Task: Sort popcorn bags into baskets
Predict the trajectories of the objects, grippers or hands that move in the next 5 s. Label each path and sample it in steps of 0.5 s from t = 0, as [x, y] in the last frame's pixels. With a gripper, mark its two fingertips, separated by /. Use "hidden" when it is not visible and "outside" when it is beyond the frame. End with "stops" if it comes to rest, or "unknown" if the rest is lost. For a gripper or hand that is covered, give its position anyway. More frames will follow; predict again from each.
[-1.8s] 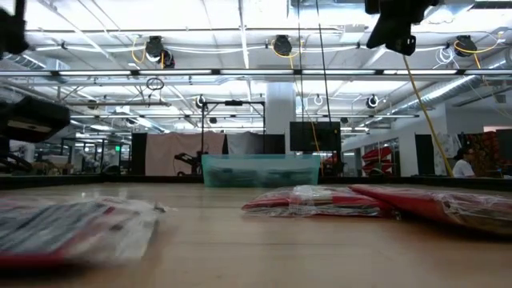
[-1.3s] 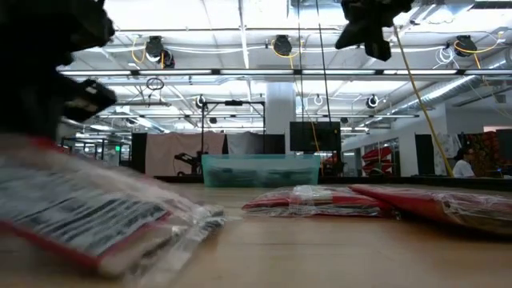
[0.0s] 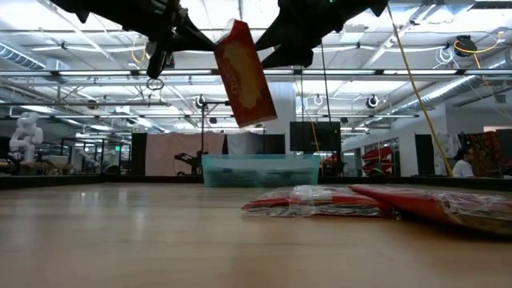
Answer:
red popcorn bag: [244, 75] [242, 75] [237, 83] [249, 70] [261, 56] [267, 41] [270, 45] [266, 58] [258, 73] [240, 102] [240, 132]
robot's left gripper: [217, 48]/[217, 48] [218, 47]/[218, 47] [219, 44]/[219, 44] [219, 39]/[221, 33] [204, 50]/[211, 29] [226, 40]/[228, 14] [253, 54]/[255, 24] [255, 55]/[256, 46] [246, 64]/[247, 63] [229, 93]/[229, 92] [235, 124]/[235, 122]
robot's right gripper: [260, 50]/[264, 67] [251, 62]/[262, 71] [250, 63]/[254, 66] [256, 57]/[256, 58] [280, 43]/[280, 43] [287, 31]/[287, 32] [288, 36]/[288, 37] [285, 50]/[285, 50] [288, 61]/[289, 70] [302, 57]/[302, 69] [307, 53]/[307, 66]

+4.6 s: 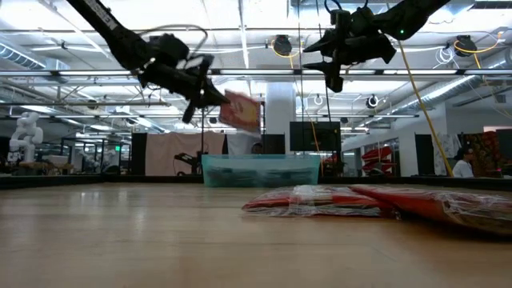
red popcorn bag: [240, 112] [240, 137] [234, 152] [233, 163] stops
robot's left gripper: [230, 103]/[231, 102] [233, 129]/[233, 127] [223, 145]/[226, 142] [216, 149]/[225, 141] [238, 126]/[242, 122] [228, 161]/[229, 161] [222, 158]/[222, 158] [220, 127]/[222, 125] [206, 129]/[207, 126] [201, 117]/[202, 113] [183, 97]/[186, 91]
robot's right gripper: [303, 53]/[303, 66] [305, 56]/[306, 69] [298, 61]/[301, 73] [291, 59]/[294, 71] [287, 61]/[291, 73] [284, 57]/[288, 70] [283, 55]/[287, 68] [286, 59]/[290, 72] [333, 86]/[341, 98] [371, 90]/[379, 110] [413, 118]/[408, 151]

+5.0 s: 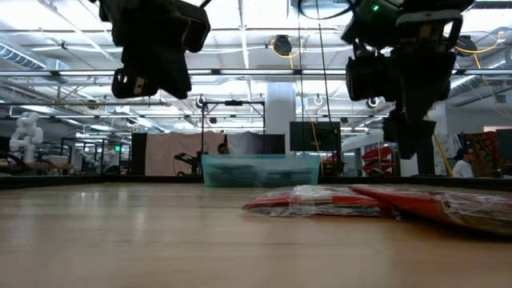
red popcorn bag: [442, 207] [442, 207] [441, 205] [417, 184] [388, 163] [344, 143] [336, 138] [328, 111] [302, 70] [275, 50] [262, 45]
red popcorn bag: [319, 202] [319, 202] [319, 202] [306, 202] [296, 202] stops
robot's left gripper: [183, 97]/[186, 91] [190, 79]/[193, 72] [201, 84]/[205, 77] [208, 84]/[212, 78] [252, 65]/[258, 53] [292, 119]/[312, 83] [319, 119]/[327, 99] [315, 99]/[316, 96] [291, 58]/[291, 56] [262, 50]/[262, 48] [254, 41]/[254, 39]
robot's right gripper: [413, 118]/[408, 151] [382, 132]/[370, 158] [394, 170]/[376, 198] [390, 188]/[390, 189] [336, 103]/[336, 103] [329, 90]/[329, 90] [322, 89]/[322, 89] [315, 79]/[315, 82] [323, 56]/[325, 68] [314, 31]/[316, 47] [279, 37]/[281, 51]

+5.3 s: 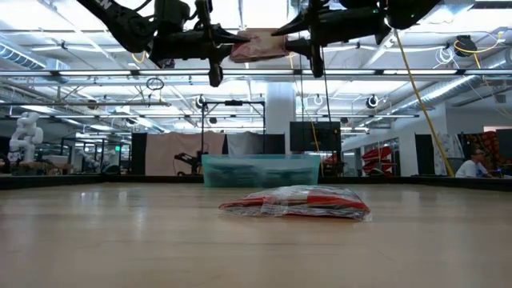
red popcorn bag: [260, 46] [269, 64] [278, 85] [284, 121] [288, 144] [290, 155] [290, 160] [288, 165] stops
robot's left gripper: [250, 44]/[249, 41] [253, 52]/[252, 41] [232, 64]/[234, 46] [232, 75]/[236, 57] [235, 74]/[239, 55] [235, 74]/[239, 56] [235, 74]/[239, 56] [235, 76]/[239, 58] [232, 83]/[237, 65] [237, 84]/[243, 64] [239, 82]/[245, 61]
robot's right gripper: [273, 37]/[274, 46] [277, 50]/[277, 51] [293, 73]/[293, 73] [292, 117]/[292, 118] [297, 137]/[297, 138] [302, 145]/[303, 147] [301, 143]/[307, 151] [304, 130]/[311, 138] [284, 122]/[284, 122] [304, 164]/[304, 164] [303, 150]/[303, 150]

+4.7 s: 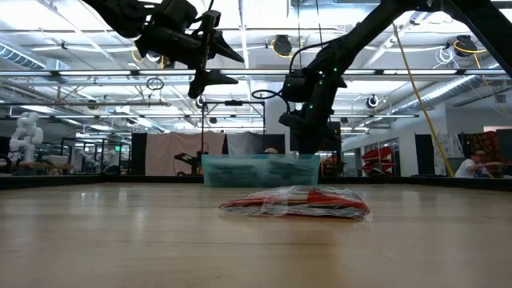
red popcorn bag: [296, 202] [296, 202] [296, 202] [296, 202] [296, 202] [341, 202] [362, 195] [358, 182] [357, 194] [370, 191] [340, 146]
robot's left gripper: [239, 82]/[244, 61] [233, 91]/[240, 70] [187, 121]/[196, 102] [205, 101]/[209, 71] [205, 198]/[215, 182] [257, 217]/[273, 213] [275, 201]/[275, 201] [281, 166]/[281, 166] [282, 162]/[282, 161] [287, 195]/[289, 194] [265, 155]/[267, 151]
robot's right gripper: [306, 164]/[306, 164] [301, 128]/[301, 128] [315, 89]/[315, 89] [364, 86]/[364, 86] [395, 64]/[395, 64] [388, 60]/[388, 60] [371, 88]/[371, 88] [384, 127]/[387, 138] [415, 160]/[427, 178] [386, 178]/[402, 197] [356, 147]/[356, 148]

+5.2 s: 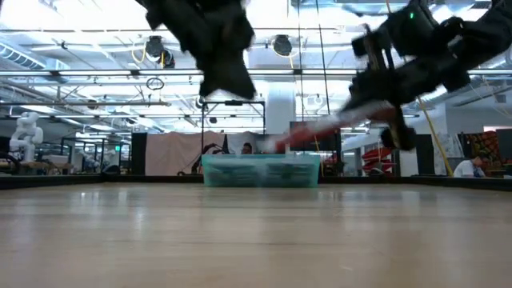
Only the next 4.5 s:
red popcorn bag: [328, 128] [289, 42] [279, 10] [283, 1] [283, 0] [280, 7] [255, 33] [252, 43] [255, 38] [258, 42]
robot's left gripper: [252, 104]/[254, 98] [223, 44]/[227, 36] [216, 15]/outside [225, 13]/outside outside [266, 6]/[267, 2] [237, 41]/[238, 37] [232, 41]/[232, 37] [232, 40]/[232, 36] [236, 38]/[235, 34]
robot's right gripper: [340, 116]/[341, 118] [301, 40]/[301, 42] outside outside outside [306, 7]/[304, 0] [311, 39]/[313, 46] [298, 36]/[303, 53] [272, 15]/[273, 38] [268, 31]/[268, 43]

